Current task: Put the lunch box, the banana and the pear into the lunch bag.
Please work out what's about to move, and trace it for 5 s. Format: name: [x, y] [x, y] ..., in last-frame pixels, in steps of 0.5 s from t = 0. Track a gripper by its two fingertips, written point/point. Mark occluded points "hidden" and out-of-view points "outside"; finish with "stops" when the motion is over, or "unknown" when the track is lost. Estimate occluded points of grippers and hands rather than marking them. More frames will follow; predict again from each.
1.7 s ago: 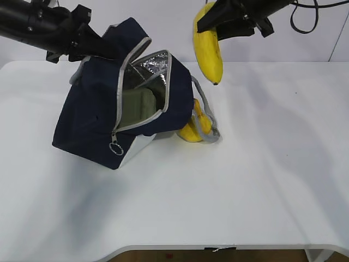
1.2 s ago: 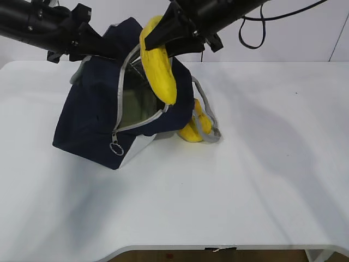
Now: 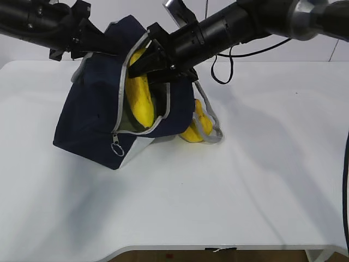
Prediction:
navy lunch bag: [122, 98] [121, 98] [121, 97] [119, 97] [118, 97] [113, 95] [107, 93] [105, 92] [91, 90] [82, 89] [70, 87]
yellow banana: [139, 88] [135, 87] [130, 92] [125, 95] [124, 93] [119, 91] [113, 90] [111, 89] [102, 88] [93, 88] [80, 87]
green lunch box: [137, 109] [136, 109] [136, 109] [135, 108] [135, 108] [131, 107] [128, 106] [126, 106] [116, 104] [108, 104] [95, 103]
robot's left gripper: [115, 51]/[115, 51] [115, 50]/[115, 50] [116, 49]/[116, 49] [105, 47]/[105, 47] [104, 46]/[104, 46] [92, 40]/[92, 40] [83, 34]/[83, 34] [81, 37]/[81, 37] [56, 32]/[56, 32] [51, 33]/[51, 33] [34, 26]/[34, 26]
robot's right gripper: [138, 70]/[146, 77] [132, 68]/[141, 75] [126, 70]/[140, 81] [131, 55]/[143, 69] [177, 68]/[189, 77] [207, 82]/[222, 85] [220, 87]/[235, 89] [229, 76]/[245, 76] [227, 67]/[243, 67] [214, 61]/[229, 62] [208, 57]/[222, 59]

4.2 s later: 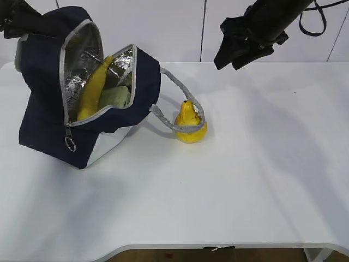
navy lunch bag: [83, 89] [81, 88] [62, 86] [58, 85] [54, 82] [55, 83] stops
yellow banana: [94, 88] [92, 87] [71, 86] [68, 85] [62, 84] [64, 86] stops
green lunch box: [110, 104] [108, 104] [87, 103] [84, 102] [77, 101] [78, 103] stops
robot's left gripper: [52, 32]/[52, 32] [48, 31]/[48, 31] [31, 21]/[31, 21] [31, 18]/[31, 18] [28, 5]/[28, 5] [28, 3]/[28, 3] [27, 15]/[27, 15] [26, 16]/[26, 16] [26, 17]/[26, 17] [26, 18]/[26, 18] [25, 20]/[25, 20]
robot's right gripper: [220, 64]/[235, 65] [211, 59]/[226, 61] [208, 57]/[222, 59] [209, 57]/[223, 59] [209, 57]/[223, 59] [210, 63]/[223, 64] [197, 51]/[208, 53] [191, 34]/[202, 36] [185, 36]/[195, 39] [193, 52]/[202, 54] [200, 80]/[206, 77]

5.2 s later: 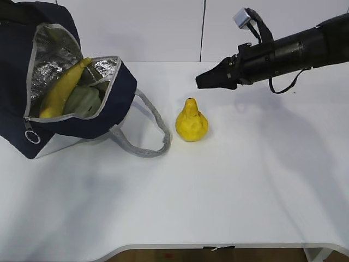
navy lunch bag: [56, 85] [55, 85] [55, 85] [55, 85] [55, 85] [55, 85] [57, 86] [65, 89] [73, 92] [103, 95] [119, 98]
yellow banana: [63, 88] [63, 88] [63, 88] [63, 88] [63, 88] [63, 88] [65, 89] [70, 93] [77, 96] [104, 103] [117, 108]
yellow pear: [192, 122] [192, 122] [192, 122] [191, 123] [190, 124] [189, 125] [190, 120] [189, 102] [187, 82] [182, 75] [176, 90]
green lunch box: [80, 104] [80, 104] [80, 104] [80, 104] [80, 104] [80, 104] [81, 105] [83, 108] [87, 112] [113, 119] [128, 125]
robot's left gripper: [25, 21]/[25, 21] [23, 23]/[23, 23] [23, 24]/[23, 24] [23, 24]/[23, 24] [22, 24]/[22, 24] [22, 24]/[22, 24] [27, 24]/[27, 24] [48, 29]/[48, 29] [78, 29]/[78, 29] [109, 25]/[109, 25] [139, 26]/[139, 26]
robot's right gripper: [202, 84]/[208, 80] [201, 97]/[208, 90] [195, 105]/[204, 100] [190, 110]/[199, 107] [187, 108]/[192, 106] [188, 107]/[192, 106] [188, 100]/[192, 99] [187, 76]/[191, 76] [187, 58]/[191, 58] [181, 51]/[185, 52] [154, 60]/[159, 60]

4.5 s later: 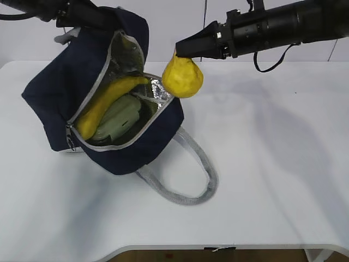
navy lunch bag: [105, 96] [120, 98] [135, 101] [147, 104] [146, 103] [145, 101] [144, 100] stops
yellow banana: [105, 103] [117, 108] [130, 113] [140, 116] [142, 115] [144, 112] stops
yellow pear: [182, 75] [176, 91] [169, 107] [165, 121] [173, 134] [183, 146] [182, 145] stops
green lunch box: [115, 120] [129, 125] [143, 131] [153, 136] [154, 133] [156, 130] stops
robot's left gripper: [110, 25]/[110, 25] [139, 26]/[139, 26] [140, 24]/[140, 24] [140, 23]/[140, 23] [139, 22]/[139, 22] [138, 22]/[138, 22] [134, 20]/[134, 20] [131, 17]/[131, 17] stops
robot's right gripper: [180, 52]/[184, 52] [154, 61]/[159, 61] [159, 96]/[164, 95] [158, 96]/[168, 98] [170, 81]/[182, 86] [197, 81]/[212, 87] [221, 70]/[239, 77] [229, 105]/[247, 112] [223, 126]/[241, 134] [218, 133]/[234, 141] [214, 144]/[230, 153]

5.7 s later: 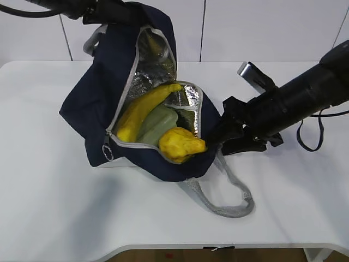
navy lunch bag: [141, 99] [140, 99] [139, 100] [137, 99] [139, 95] [154, 99] [178, 99] [197, 96] [203, 98] [206, 100] [206, 101]
yellow banana: [141, 110] [141, 109] [140, 109] [136, 109] [127, 109] [143, 116] hidden hidden hidden hidden hidden
yellow pear: [181, 145] [180, 144] [179, 143] [173, 135] [166, 112] [173, 92] [186, 98] [194, 106] [197, 101] hidden hidden
green lunch box: [154, 128] [153, 128] [152, 128] [149, 125] [140, 121] hidden hidden hidden hidden hidden hidden
robot's left gripper: [131, 19]/[131, 19] [130, 19]/[130, 19] [130, 20]/[130, 20] [129, 27]/[129, 27] [130, 40]/[130, 40] [139, 52]/[139, 52] [177, 62]/[177, 62] [188, 42]/[188, 42] [190, 63]/[190, 63] [195, 58]/[195, 58] [194, 58]/[194, 58]
robot's right gripper: [208, 140]/[223, 148] [210, 141]/[218, 145] [211, 141]/[214, 143] [206, 131]/[207, 131] [204, 90]/[205, 91] [218, 59]/[219, 59] [228, 55]/[229, 55] [241, 38]/[243, 38] [251, 42]/[253, 42] [255, 37]/[256, 37] [253, 40]/[254, 41]

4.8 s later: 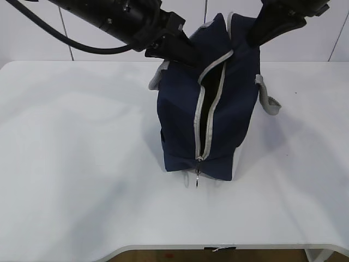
navy lunch bag: [207, 100] [205, 101] [206, 103] [209, 105] stops
robot's left gripper: [195, 58]/[195, 58] [193, 59]/[193, 59] [190, 59]/[192, 59] [187, 58]/[195, 59] [183, 56]/[195, 56] outside outside outside outside stops
robot's right gripper: [253, 40]/[254, 40] [251, 45]/[253, 45] [250, 45]/[254, 45] [247, 43]/[256, 43] [243, 42]/[259, 43] [238, 16]/[254, 20] outside outside outside outside outside

